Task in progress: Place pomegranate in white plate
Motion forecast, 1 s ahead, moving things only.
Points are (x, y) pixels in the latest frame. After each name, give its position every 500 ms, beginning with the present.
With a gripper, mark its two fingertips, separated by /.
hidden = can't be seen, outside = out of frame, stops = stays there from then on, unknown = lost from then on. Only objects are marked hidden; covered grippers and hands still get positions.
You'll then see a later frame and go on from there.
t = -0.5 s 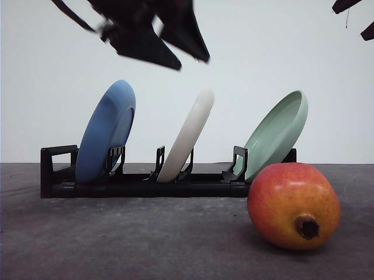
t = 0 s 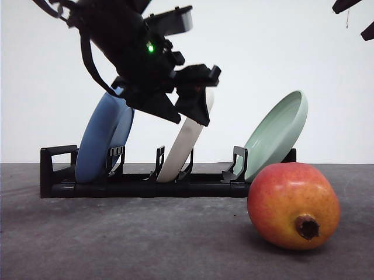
robot's left gripper: (190, 124)/(208, 126) (202, 120)/(211, 120) (207, 120)/(208, 120)

